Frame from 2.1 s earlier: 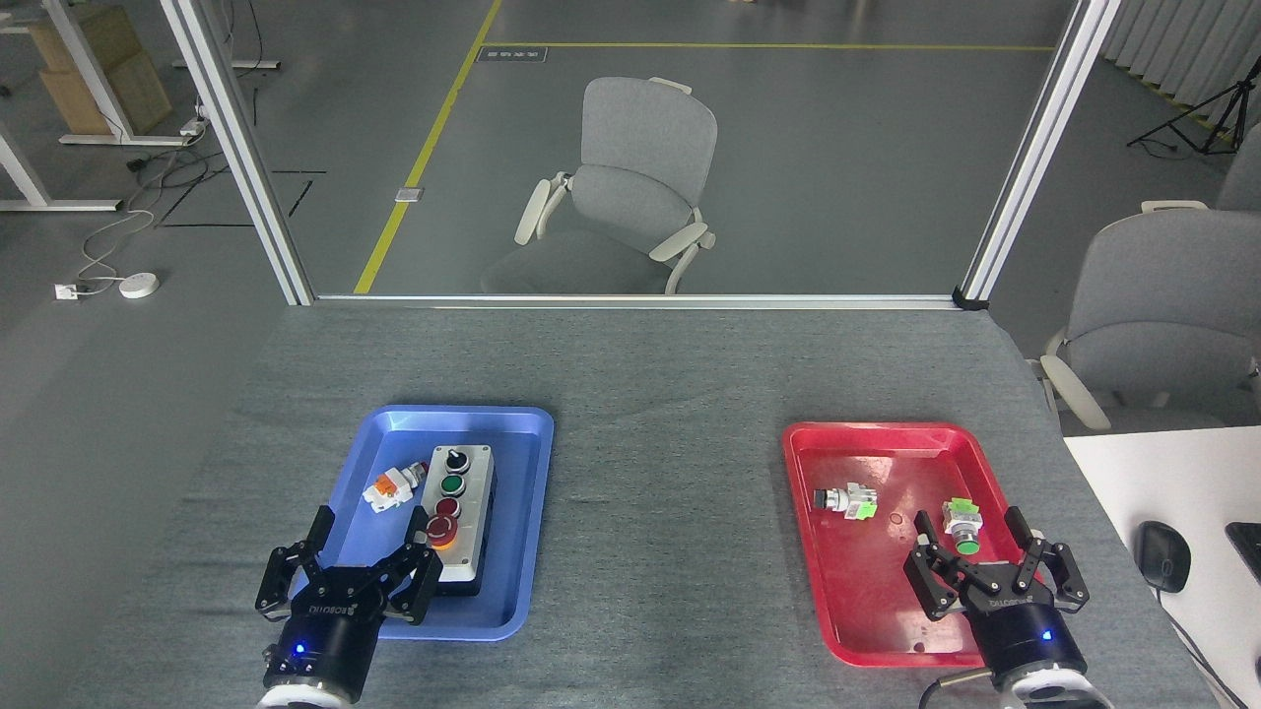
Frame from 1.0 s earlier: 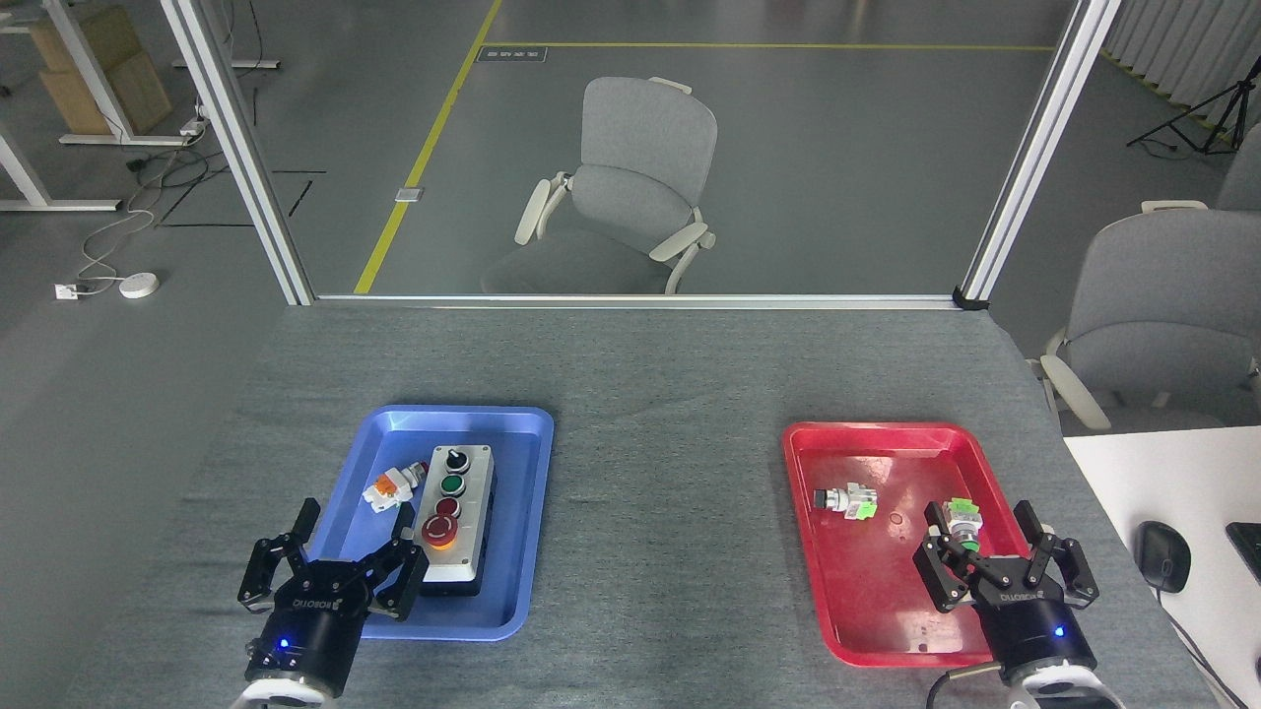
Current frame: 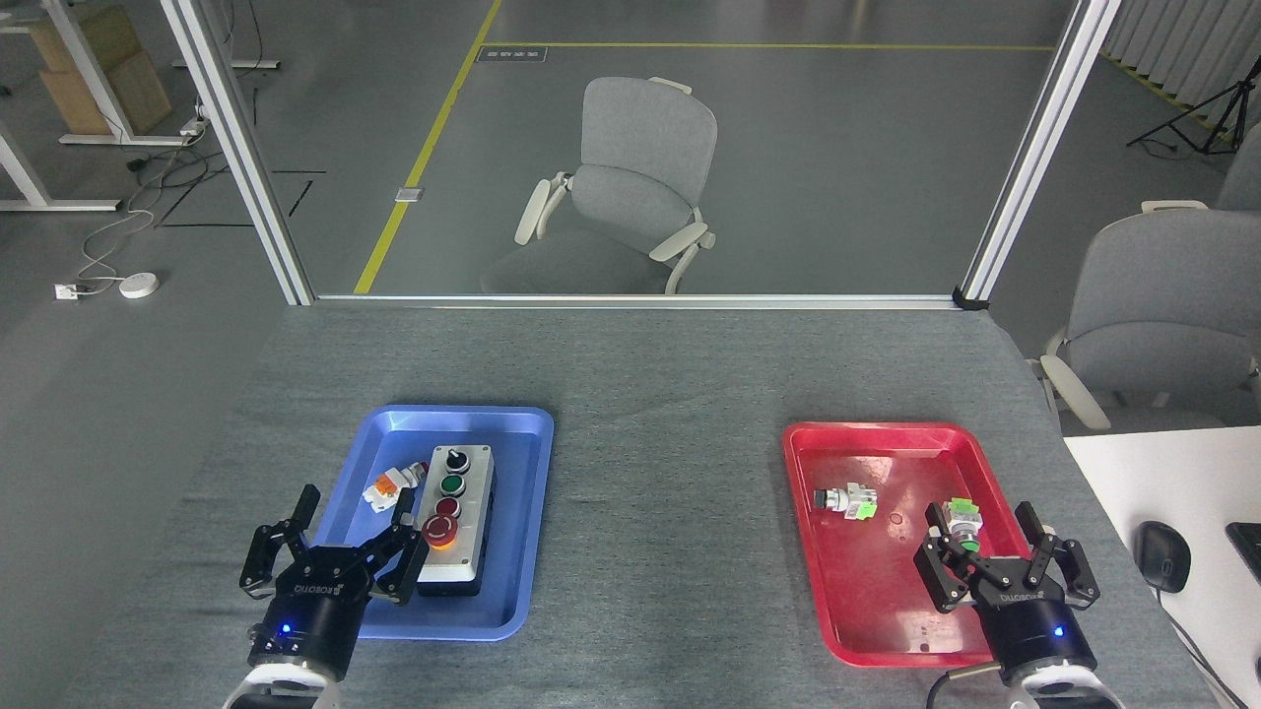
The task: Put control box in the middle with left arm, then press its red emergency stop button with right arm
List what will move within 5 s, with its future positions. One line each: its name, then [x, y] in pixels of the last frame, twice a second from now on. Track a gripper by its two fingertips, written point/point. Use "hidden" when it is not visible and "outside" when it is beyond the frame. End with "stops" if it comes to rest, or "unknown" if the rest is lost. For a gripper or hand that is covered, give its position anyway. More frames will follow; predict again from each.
grey control box with buttons: [451, 518] [451, 518] [451, 518] [451, 518] [452, 518] [455, 518] [454, 513] [457, 502] [512, 472] [612, 491] [644, 516]
robot's left gripper: [313, 488]/[400, 489] [315, 488]/[401, 490] [315, 492]/[400, 494] [366, 535]/[446, 541] [399, 537]/[476, 543] [413, 546]/[487, 550] [422, 535]/[476, 533] [430, 524]/[456, 521] [519, 491]/[519, 491] [607, 512]/[607, 512] [637, 532]/[637, 532]

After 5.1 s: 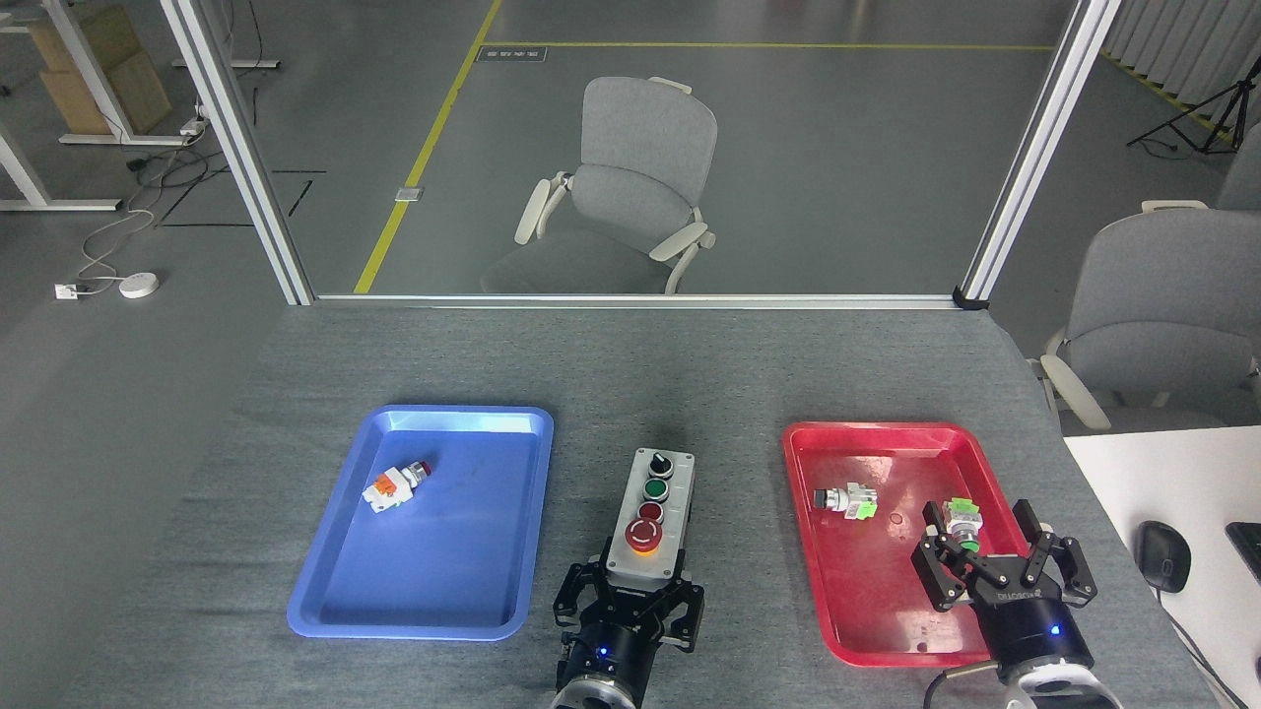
grey control box with buttons: [650, 522] [652, 540] stops
robot's left gripper: [640, 535]/[640, 535] [646, 553]/[646, 553] [609, 558]/[684, 567] [610, 546]/[691, 557] [426, 527]/[510, 533] [341, 515]/[420, 529] [309, 518]/[387, 530] [298, 520]/[376, 525] stops
robot's right gripper: [1013, 504]/[930, 507] [1015, 503]/[933, 507] [1015, 502]/[933, 506] [1004, 487]/[939, 490] [937, 441]/[937, 441] [752, 486]/[752, 486] [669, 523]/[669, 523] [650, 537]/[650, 537] [655, 556]/[655, 556] [721, 467]/[662, 499] [906, 413]/[838, 419]

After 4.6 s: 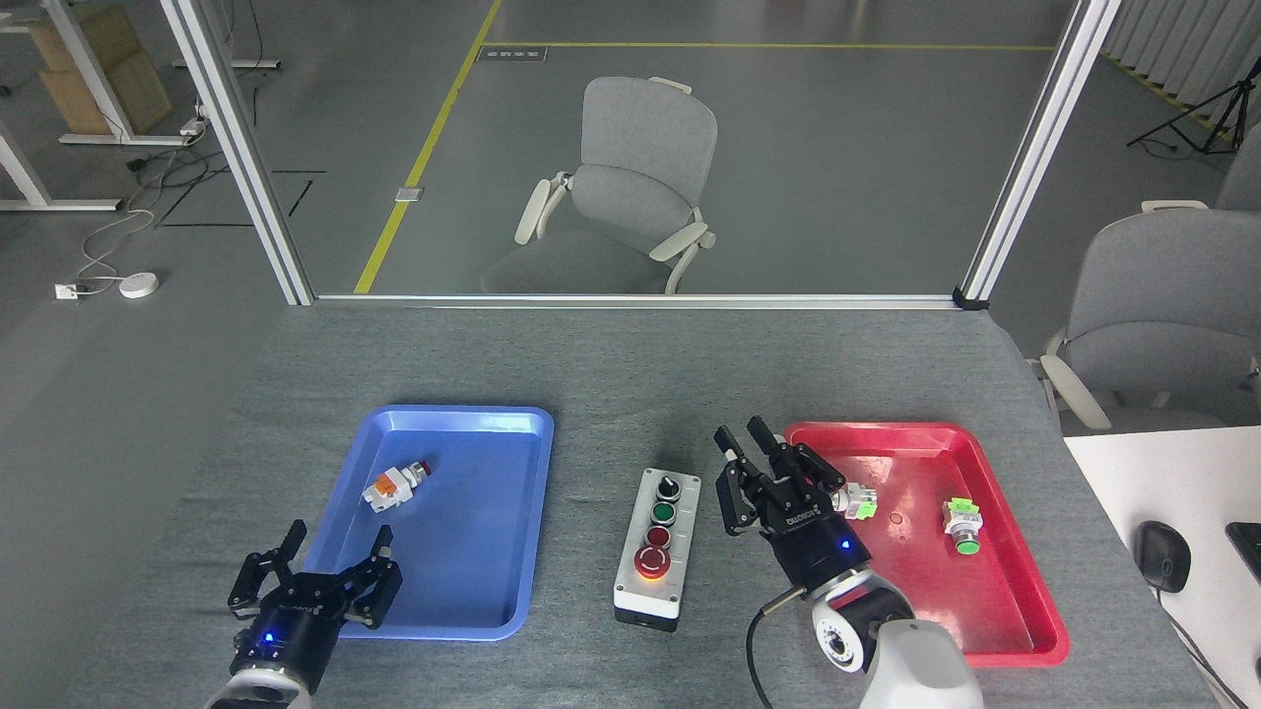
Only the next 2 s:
robot's left gripper: [300, 523]/[379, 526] [300, 519]/[379, 520] [292, 474]/[372, 472] stops
robot's right gripper: [771, 426]/[707, 449] [944, 441]/[875, 441] [993, 511]/[917, 503] [1002, 507]/[925, 499] [1008, 509]/[930, 500]

